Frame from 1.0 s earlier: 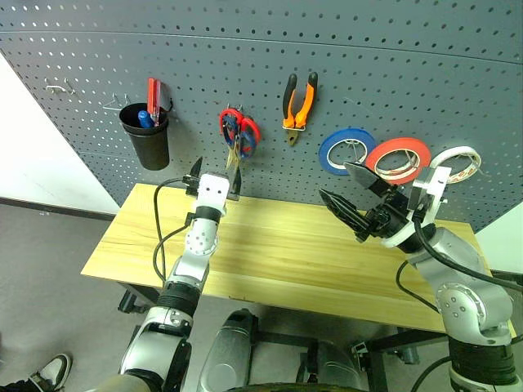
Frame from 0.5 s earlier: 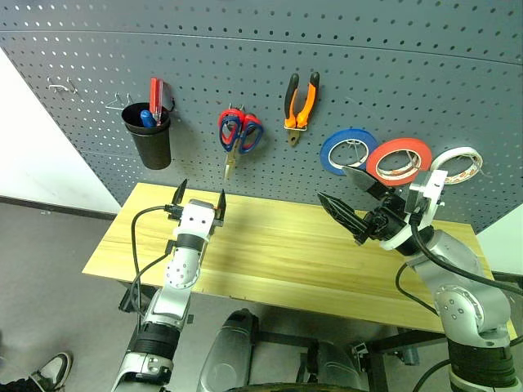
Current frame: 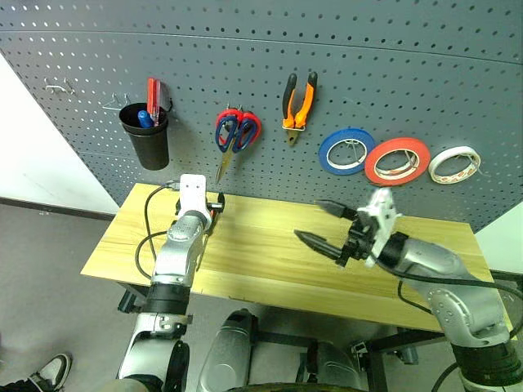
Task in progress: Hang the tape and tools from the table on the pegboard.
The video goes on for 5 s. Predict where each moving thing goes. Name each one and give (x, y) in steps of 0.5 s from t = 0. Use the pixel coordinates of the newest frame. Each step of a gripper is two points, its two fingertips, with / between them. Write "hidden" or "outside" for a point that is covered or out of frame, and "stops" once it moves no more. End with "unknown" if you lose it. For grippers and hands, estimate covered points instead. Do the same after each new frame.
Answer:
orange and black screwdriver: (207, 234) (208, 234) hidden (207, 234) (207, 234) (208, 234) (216, 223) (228, 206) (241, 188) (235, 167) (212, 91)
left gripper: (181, 200)/(220, 202) (185, 219)/(222, 221) (188, 228)/(223, 230) (188, 228)/(218, 230) (195, 231)/(213, 233) (202, 231)/(210, 232) (211, 219)/(219, 221) (224, 203)/(233, 207) (239, 184)/(248, 189) (228, 166)/(243, 171) (205, 91)/(222, 97)
right gripper: (315, 202)/(293, 231) (306, 204)/(286, 233) (306, 206)/(286, 234) (308, 210)/(288, 238) (310, 210)/(290, 238) (311, 212)/(290, 240) (311, 212)/(291, 240) (312, 212)/(291, 240) (312, 210)/(292, 238) (312, 190)/(293, 223) (314, 186)/(295, 217)

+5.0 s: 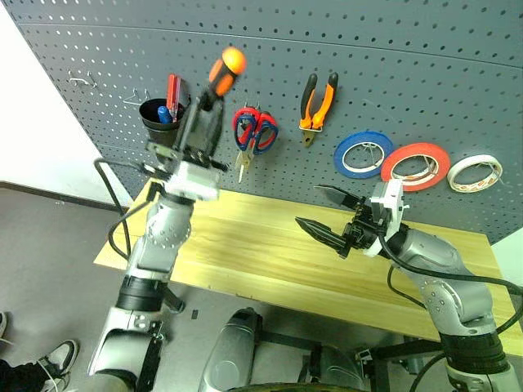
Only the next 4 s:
orange and black screwdriver: (212, 91) (162, 53) (145, 44) (138, 42) (134, 38) (133, 39) (127, 51) hidden hidden
left gripper: (205, 91)/(222, 97) (152, 49)/(171, 52) (135, 38)/(154, 40) (128, 33)/(147, 34) (124, 29)/(143, 31) (123, 31)/(141, 33) (118, 49)/(135, 50) (96, 44)/(149, 48) (138, 25)/(198, 50)
right gripper: (314, 186)/(295, 217) (314, 186)/(295, 218) (314, 192)/(295, 224) (322, 205)/(304, 237) (333, 216)/(314, 247) (336, 222)/(318, 253) (340, 223)/(321, 254) (341, 219)/(322, 250) (341, 194)/(321, 225)

